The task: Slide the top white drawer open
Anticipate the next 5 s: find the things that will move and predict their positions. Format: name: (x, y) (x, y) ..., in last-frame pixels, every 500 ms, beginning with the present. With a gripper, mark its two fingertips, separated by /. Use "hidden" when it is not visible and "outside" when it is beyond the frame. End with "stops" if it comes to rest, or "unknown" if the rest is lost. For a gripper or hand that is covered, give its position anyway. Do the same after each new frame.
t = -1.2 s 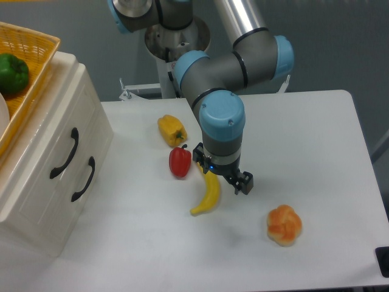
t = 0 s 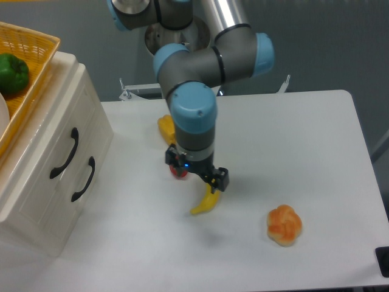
gripper: (213, 189)/(182, 173) (176, 186)/(143, 172) (145, 181)/(110, 169) (127, 171)/(92, 156) (114, 168)/(78, 154) (109, 168)/(73, 154) (105, 166)/(68, 152) (105, 166)/(69, 153) (105, 167)/(69, 154) stops

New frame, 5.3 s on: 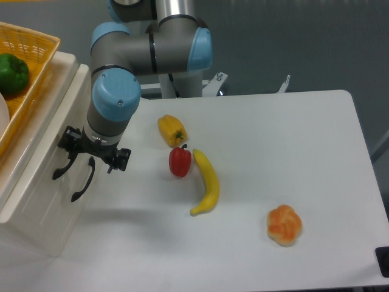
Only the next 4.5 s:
white drawer with black handle: (22, 151) (30, 153) (38, 155) (46, 156) (54, 158) (63, 160) (67, 161) stops
gripper: (108, 169)/(73, 156) (115, 170)/(80, 158) (124, 172)/(88, 160) (131, 173)/(95, 162) (139, 175)/(103, 165) (149, 176)/(113, 167) (154, 177)/(118, 168) (159, 178)/(123, 170) (168, 177)/(131, 169) (204, 181)/(169, 169)

